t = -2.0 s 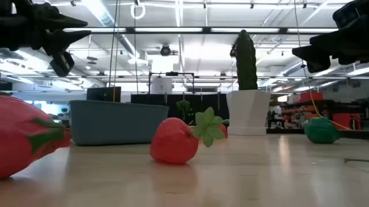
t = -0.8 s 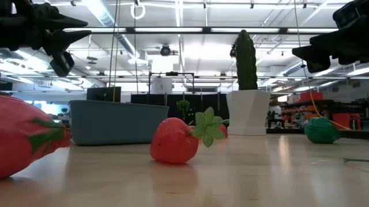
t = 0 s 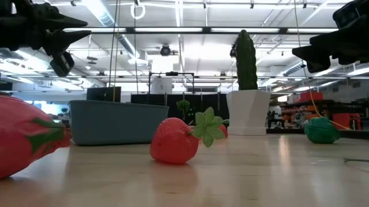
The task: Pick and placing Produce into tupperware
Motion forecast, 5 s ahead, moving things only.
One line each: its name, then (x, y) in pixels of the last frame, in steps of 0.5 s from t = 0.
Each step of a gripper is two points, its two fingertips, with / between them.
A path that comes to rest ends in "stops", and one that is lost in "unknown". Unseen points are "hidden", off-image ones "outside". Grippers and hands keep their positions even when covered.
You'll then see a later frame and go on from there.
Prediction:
robot's left gripper: (90, 32)/(87, 25) (90, 32)/(87, 25) (90, 35)/(87, 29) (91, 35)/(89, 33) (94, 32)/(90, 28) (103, 41)/(101, 34) (106, 51)/(108, 47) (106, 53)/(108, 49) (106, 57)/(108, 53) stops
robot's right gripper: (310, 43)/(293, 53) (310, 43)/(293, 53) (310, 43)/(293, 53) (310, 43)/(293, 53) (309, 40)/(292, 52) (300, 31)/(288, 42) (271, 55)/(266, 60) (226, 75)/(224, 78) (222, 113)/(216, 111) (213, 129)/(207, 123) (210, 126)/(206, 121)

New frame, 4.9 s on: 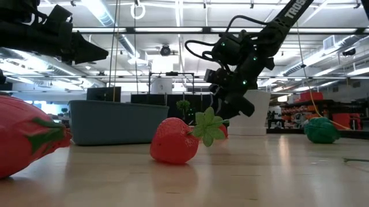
red toy strawberry: (219, 132) (219, 132) (220, 132) (222, 132) (198, 119) (167, 102) (136, 86) hidden hidden hidden hidden
robot's left gripper: (106, 57)/(108, 53) (106, 56)/(108, 53) (106, 57)/(108, 54) (106, 57)/(108, 54) (106, 57)/(108, 54) (106, 57)/(108, 54) (106, 56)/(108, 52) (106, 57)/(108, 54) (106, 57)/(108, 54) (104, 65)/(107, 63) (92, 101)/(95, 98)
robot's right gripper: (210, 126)/(206, 121) (209, 132)/(206, 128) (208, 131)/(205, 127) (212, 133)/(209, 129) (212, 131)/(211, 130) (173, 89)/(173, 89) (118, 50)/(118, 50) (98, 94)/(98, 94) (107, 114)/(108, 115) (110, 81)/(113, 85) (178, 34)/(178, 39)

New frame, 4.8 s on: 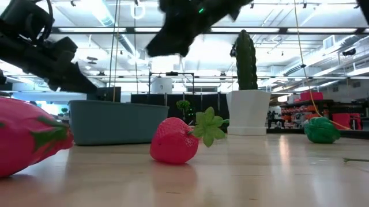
robot's left gripper: (93, 93)/(97, 91) (85, 116)/(88, 116) (94, 117)/(96, 118) (93, 117)/(96, 119) (93, 117)/(96, 119) (96, 117)/(100, 116) (94, 117)/(100, 115) (103, 97)/(107, 96) (98, 124)/(100, 126) stops
robot's right gripper: (150, 48)/(151, 53) (196, 17)/(196, 22) (197, 15)/(197, 19) (199, 23)/(199, 26) (199, 29)/(200, 32) (194, 34)/(195, 37) (188, 46)/(190, 48) stops

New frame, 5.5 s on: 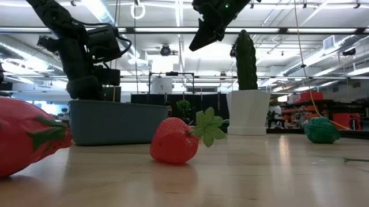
small pink toy fruit: hidden hidden (114, 93) (105, 99) hidden hidden hidden hidden hidden hidden hidden
robot's left gripper: (101, 126)/(101, 126) (115, 107)/(115, 107) (115, 86)/(115, 86) (107, 92)/(106, 92) (109, 120)/(108, 120) (120, 119)/(113, 119) (116, 66)/(114, 62) (61, 110)/(60, 110) (60, 132)/(59, 134) (75, 134)/(74, 135) (73, 134)/(71, 135)
robot's right gripper: (190, 48)/(192, 50) (192, 50)/(193, 51) (194, 52)/(195, 53) (194, 52)/(195, 53) (194, 52)/(196, 53) (195, 52)/(196, 54) (200, 55)/(200, 57) (212, 68)/(211, 69) (214, 73)/(213, 74) stops

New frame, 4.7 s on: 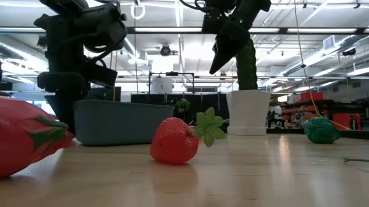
robot's left gripper: (75, 134)/(73, 135) (73, 134)/(72, 135) (83, 111)/(83, 111) (124, 80)/(125, 79) (107, 112)/(107, 110) (108, 113)/(111, 108) (125, 98)/(127, 93) (140, 67)/(140, 64) (144, 68)/(146, 67) stops
robot's right gripper: (212, 72)/(211, 73) (212, 72)/(211, 73) (212, 72)/(211, 73) (212, 72)/(211, 73) (211, 72)/(211, 73) (211, 72)/(210, 73) (226, 85)/(221, 87) (207, 89)/(200, 92) (199, 108)/(196, 111) (194, 128)/(193, 128) (195, 141)/(196, 139)

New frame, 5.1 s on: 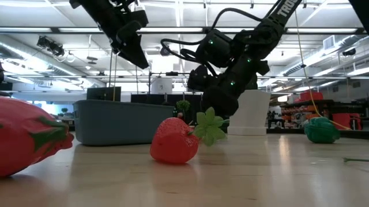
green toy cabbage: (322, 131) (322, 131) (322, 131) (322, 131) (322, 131) (322, 131) (322, 131) (322, 131) (323, 131) (315, 125) (251, 99)
robot's left gripper: (145, 68)/(148, 66) (145, 68)/(148, 66) (155, 58)/(159, 56) (158, 54)/(161, 52) (156, 56)/(159, 55) (153, 60)/(156, 58) (153, 60)/(156, 58) (153, 60)/(156, 58) (153, 60)/(156, 58) (153, 60)/(156, 58) (158, 54)/(161, 52)
robot's right gripper: (196, 141)/(196, 140) (194, 126)/(194, 127) (158, 68)/(157, 71) (130, 102)/(131, 105) (206, 82)/(202, 87) (291, 73)/(283, 75) (342, 102)/(323, 102) (337, 116)/(315, 113) (336, 141)/(314, 134) (333, 139)/(316, 134) (240, 87)/(231, 93)

